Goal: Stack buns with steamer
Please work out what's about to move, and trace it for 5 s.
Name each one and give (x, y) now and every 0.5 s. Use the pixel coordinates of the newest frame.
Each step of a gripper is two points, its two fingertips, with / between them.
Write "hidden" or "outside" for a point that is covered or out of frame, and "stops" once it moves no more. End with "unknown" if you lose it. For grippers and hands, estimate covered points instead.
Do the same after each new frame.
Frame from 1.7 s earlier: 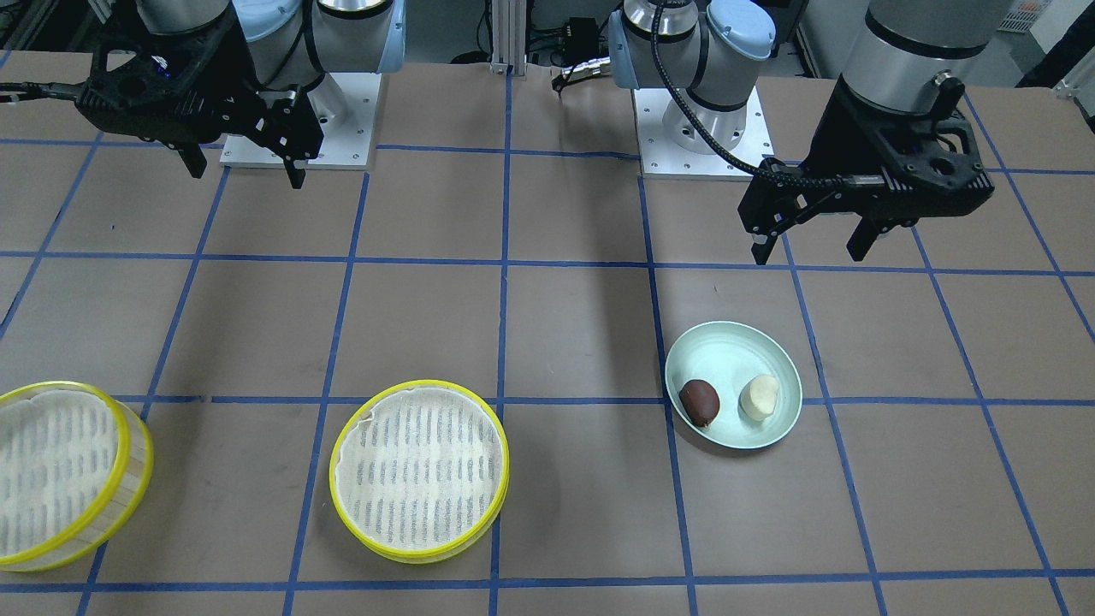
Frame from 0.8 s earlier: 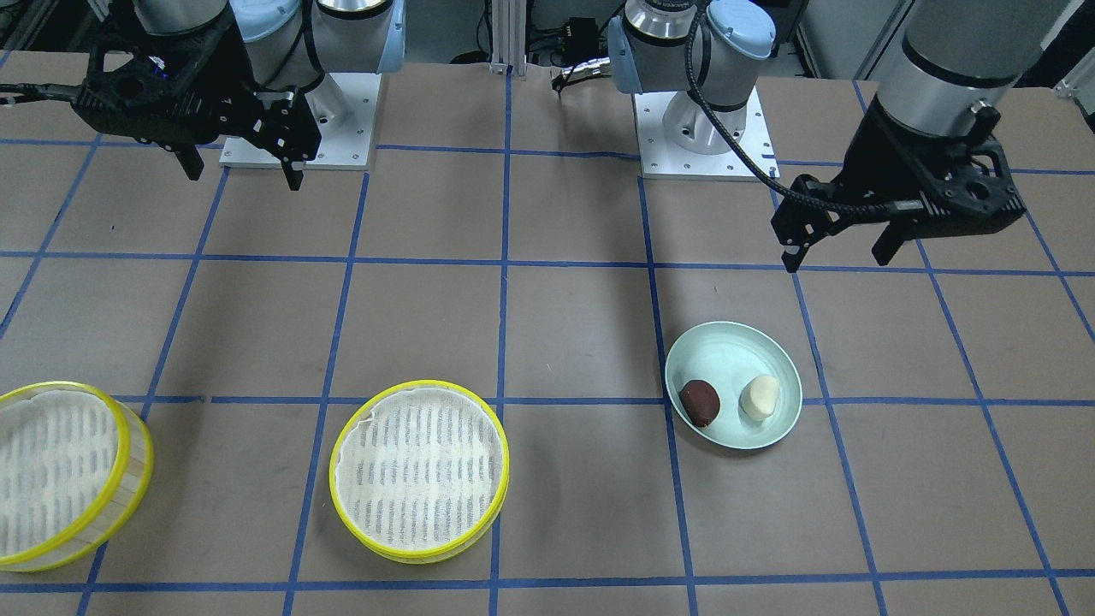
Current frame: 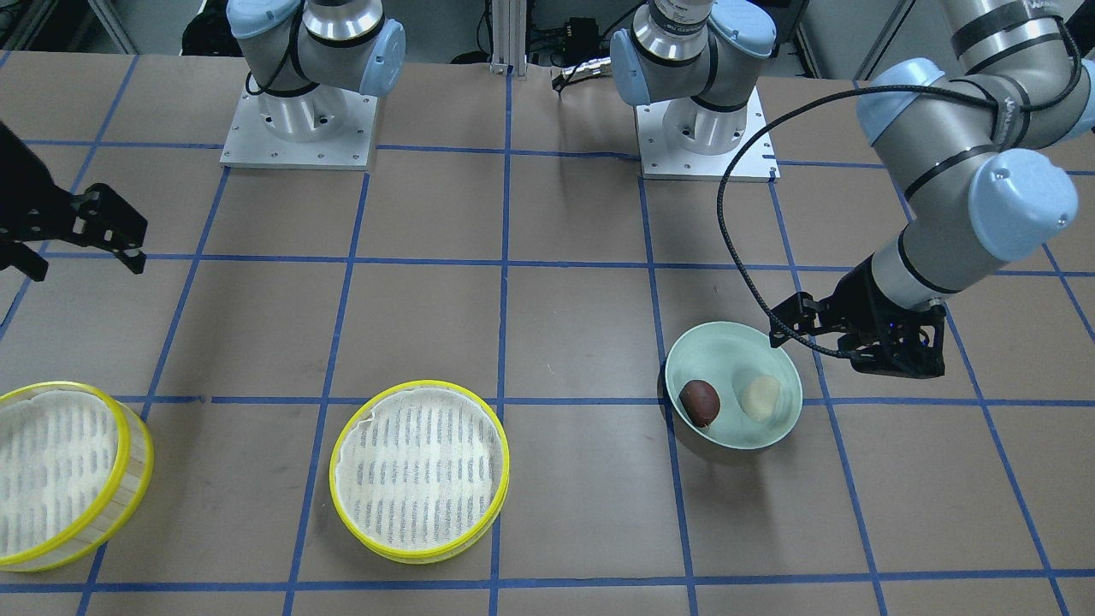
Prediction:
white bun: (760, 397) (760, 397) (763, 402) (770, 410) (740, 429) (692, 453) (623, 475) (529, 492) (494, 491) (475, 485) (467, 483)
yellow-rimmed steamer tray: (55, 474) (55, 474) (55, 474) (55, 474) (53, 467) (50, 456) (50, 445) (55, 435) (96, 434) (147, 434) (208, 437)
robot's left gripper: (835, 347)/(773, 341) (808, 378)/(752, 363) (788, 384)/(738, 371) (778, 388)/(749, 381) (799, 406)/(793, 405) (737, 429)/(732, 429) (597, 455)/(592, 455) (501, 473)/(497, 472) (463, 460)/(454, 460) (485, 452)/(429, 457) (585, 464)/(518, 474)
robot's right gripper: (130, 269)/(39, 275) (2, 345)/outside outside outside outside outside outside outside (1, 419)/outside (56, 412)/(49, 410) (112, 408)/(105, 406)

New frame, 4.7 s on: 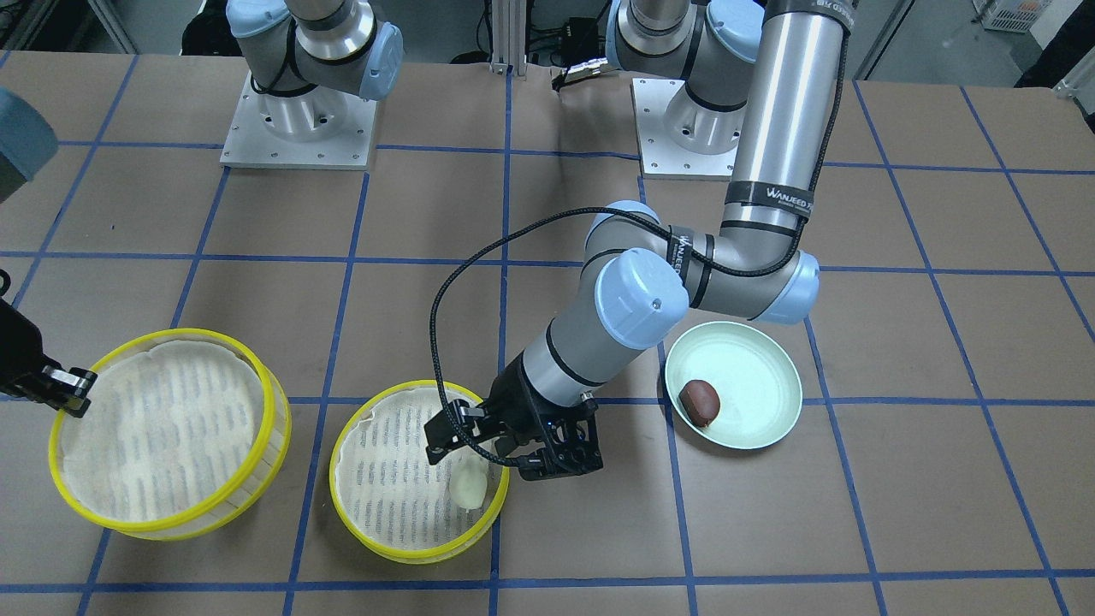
brown bun: (700, 402) (700, 402) (700, 402) (700, 401) (702, 398) (703, 395) (704, 409) (704, 422) (688, 433) (613, 433) (549, 433)
yellow-rimmed steamer tray: (169, 435) (238, 439) (307, 443) (365, 447) (384, 447) (402, 447) (406, 450) (409, 454) stops
robot's left gripper: (499, 453)/(437, 460) (682, 463)/(615, 476) (774, 432)/(719, 452) (751, 402)/(706, 428) (740, 394)/(699, 421) (721, 387)/(696, 403) (723, 407)/(718, 410) (730, 425)/(725, 428) (696, 434)/(693, 437) (614, 442)/(610, 445) (538, 424)/(534, 427)
robot's right gripper: (79, 409)/(72, 407) (147, 408)/(140, 405) (249, 405)/(243, 402) (303, 407)/(296, 405) (317, 411)/(311, 409) (321, 415)/(315, 413) (326, 424)/(320, 423) (329, 428)/(322, 427) (330, 429)/(324, 427) (333, 429)/(322, 426) (338, 425)/(291, 412)

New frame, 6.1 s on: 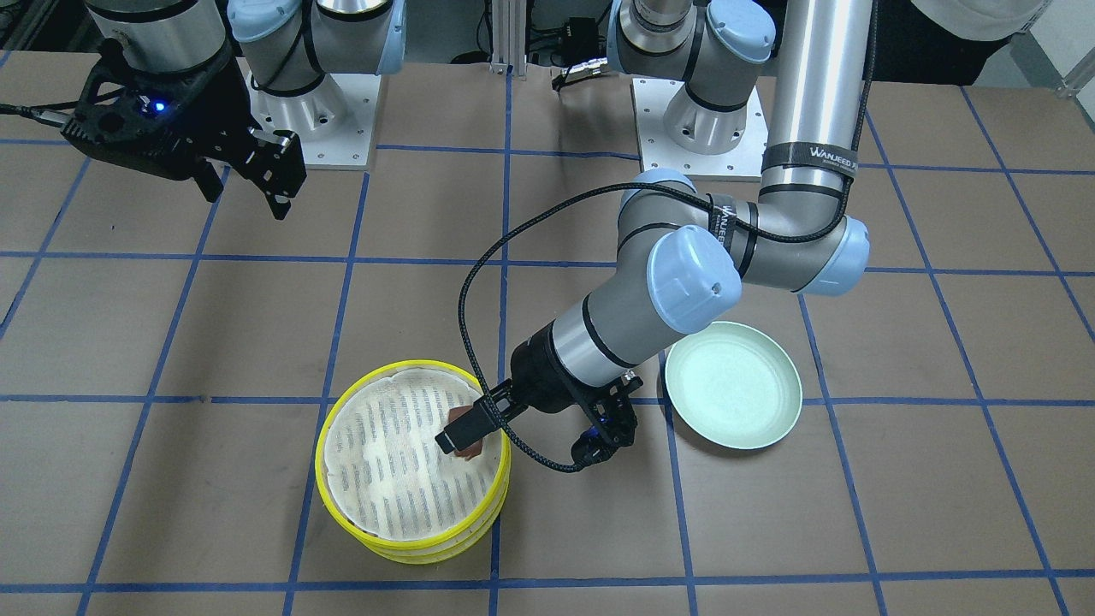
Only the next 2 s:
brown bun: (465, 431) (441, 438) (416, 445) stops
robot's left gripper: (491, 410)/(444, 444) (497, 414)/(448, 448) (592, 416)/(526, 431) (759, 351)/(679, 354) (831, 254)/(749, 259)
robot's right gripper: (283, 213)/(220, 198) (283, 210)/(198, 196) (296, 200)/(209, 187) (294, 203)/(202, 198) (308, 197)/(216, 208)

